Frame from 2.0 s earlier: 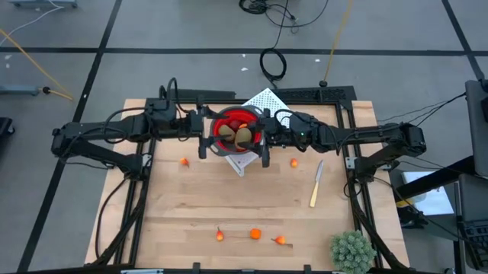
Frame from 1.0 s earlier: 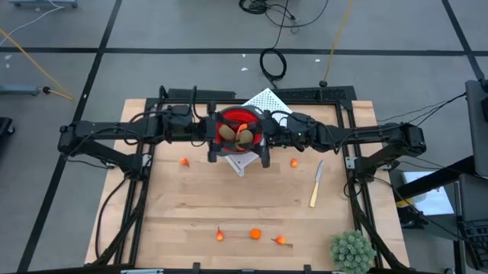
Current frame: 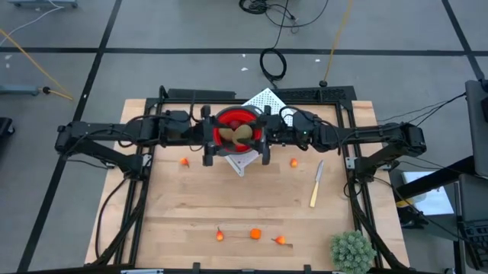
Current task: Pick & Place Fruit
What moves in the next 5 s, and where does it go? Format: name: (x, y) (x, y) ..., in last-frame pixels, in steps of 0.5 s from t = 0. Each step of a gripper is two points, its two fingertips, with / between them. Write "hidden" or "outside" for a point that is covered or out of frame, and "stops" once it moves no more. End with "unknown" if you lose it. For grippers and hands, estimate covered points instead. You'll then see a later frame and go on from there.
brown kiwi: (242, 135) (242, 136) (242, 138) (242, 139) (239, 139) (236, 128) (233, 118) stops
robot's left gripper: (233, 127)/(234, 143) (241, 130)/(242, 146) (244, 133)/(244, 148) (244, 136)/(244, 145) (241, 139)/(242, 148) (235, 125)/(238, 134) (232, 116)/(235, 124) (231, 113)/(234, 121) (232, 118)/(235, 126) (234, 118)/(239, 125) (230, 120)/(235, 127)
robot's right gripper: (238, 138)/(239, 126) (237, 140)/(239, 128) (237, 144)/(239, 131) (237, 145)/(239, 132) (237, 144)/(240, 126) (246, 134)/(249, 120) (250, 133)/(250, 132) (261, 135)/(261, 135) stops

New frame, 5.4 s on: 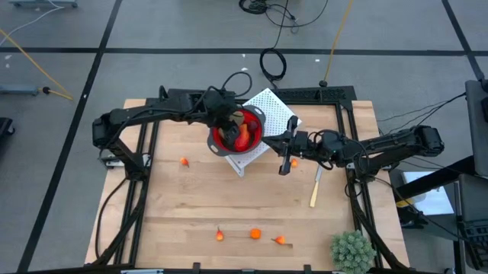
robot's left gripper: (232, 120)/(237, 127) (231, 118)/(238, 128) (222, 120)/(228, 129) (194, 140)/(201, 150) (173, 144)/(178, 156) (171, 153)/(174, 164) (176, 154)/(178, 165) (184, 154)/(190, 164) (180, 154)/(190, 158) (172, 157)/(183, 156) (175, 160)/(185, 156)

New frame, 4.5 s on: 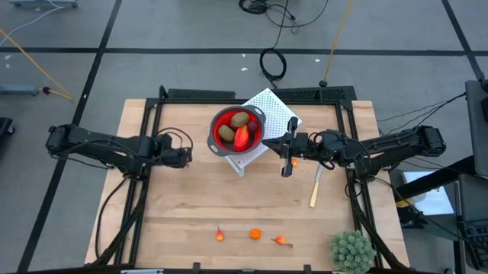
small orange pepper: hidden hidden hidden hidden hidden hidden hidden hidden (185, 158) (189, 147) (192, 133)
robot's left gripper: (172, 157)/(183, 156) (175, 160)/(185, 156) (178, 163)/(187, 157) (178, 165)/(188, 159) (177, 163)/(186, 158) (176, 163)/(186, 158) (178, 163)/(187, 159) (180, 161)/(185, 159) (183, 158)/(188, 156) (190, 148)/(194, 145) (193, 130)/(195, 127)

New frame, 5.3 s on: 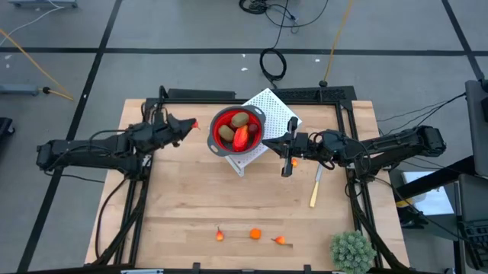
small orange pepper: (194, 125) (196, 125) (194, 124) (206, 129) (217, 128) (227, 124) (228, 116) (228, 115) (228, 116) hidden hidden
robot's left gripper: (196, 122)/(196, 119) (198, 120)/(198, 121) (197, 120)/(198, 124) (205, 124)/(205, 128) (226, 129)/(227, 133) (230, 122)/(233, 127) (229, 114)/(232, 119) (228, 114)/(232, 119) (229, 116)/(233, 120) stops
robot's right gripper: (262, 141)/(262, 141) (262, 141)/(262, 141) (262, 141)/(262, 141) (262, 140)/(262, 140) (262, 140)/(262, 140) (262, 141)/(262, 141) (272, 144)/(272, 144) (291, 142)/(291, 142) (302, 145)/(302, 145) stops

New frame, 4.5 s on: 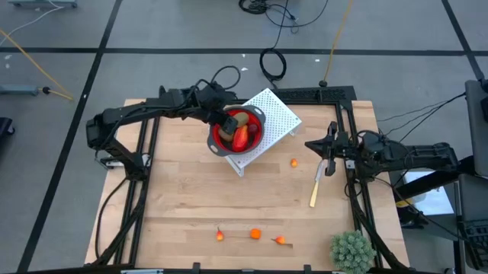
robot's left gripper: (228, 120)/(233, 123) (228, 120)/(232, 122) (226, 118)/(234, 124) (221, 116)/(231, 121) (223, 131)/(231, 141) (223, 132)/(230, 143) (231, 135)/(235, 148) (215, 136)/(217, 150) (197, 138)/(199, 151) (189, 141)/(189, 154) (182, 143)/(182, 156)
robot's right gripper: (304, 144)/(304, 144) (304, 144)/(304, 144) (304, 144)/(304, 144) (304, 144)/(304, 144) (304, 144)/(304, 144) (304, 144)/(304, 144) (303, 147)/(303, 147) (296, 146)/(296, 145) (288, 146)/(288, 146) (287, 149)/(287, 149) (294, 152)/(294, 152)

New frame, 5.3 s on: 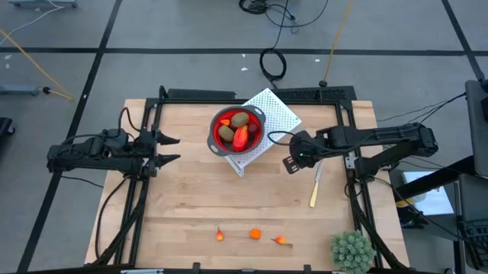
robot's right gripper: (296, 162)/(296, 162) (301, 165)/(301, 165) (301, 164)/(302, 164) (300, 160)/(302, 160) (300, 160)/(302, 159) (297, 160)/(305, 158) (293, 156)/(305, 154) (292, 153)/(305, 154) (288, 158)/(300, 160) stops

